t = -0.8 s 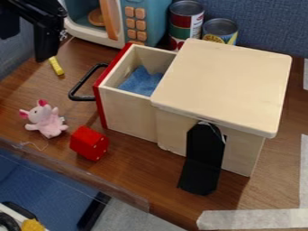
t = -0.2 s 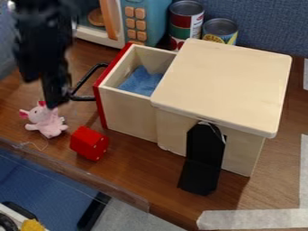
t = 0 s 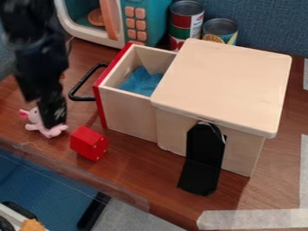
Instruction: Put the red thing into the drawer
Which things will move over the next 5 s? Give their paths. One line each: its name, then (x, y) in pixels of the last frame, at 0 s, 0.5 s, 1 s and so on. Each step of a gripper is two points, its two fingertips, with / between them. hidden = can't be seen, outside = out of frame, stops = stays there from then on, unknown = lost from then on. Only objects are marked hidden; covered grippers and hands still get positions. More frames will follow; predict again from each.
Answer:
red hexagonal block: (89, 143) (89, 143) (89, 144) (89, 145) (87, 146) (79, 149) (79, 137) (89, 104) (124, 75) (158, 53) (145, 60)
black robot gripper: (29, 101)/(50, 127) (34, 122)/(60, 143) (44, 134)/(73, 151) (62, 135)/(90, 150) (70, 134)/(98, 151) (64, 142)/(93, 157) (65, 134)/(95, 148) (76, 100)/(109, 115) (111, 72)/(144, 87) (144, 51)/(176, 65) (131, 57)/(163, 71)

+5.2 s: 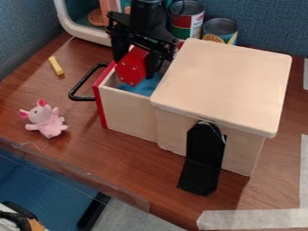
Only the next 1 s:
red hexagonal block: (133, 66) (125, 63) (146, 72)
black robot gripper: (119, 63)/(150, 78) (111, 60)/(142, 75) (111, 58)/(145, 70)

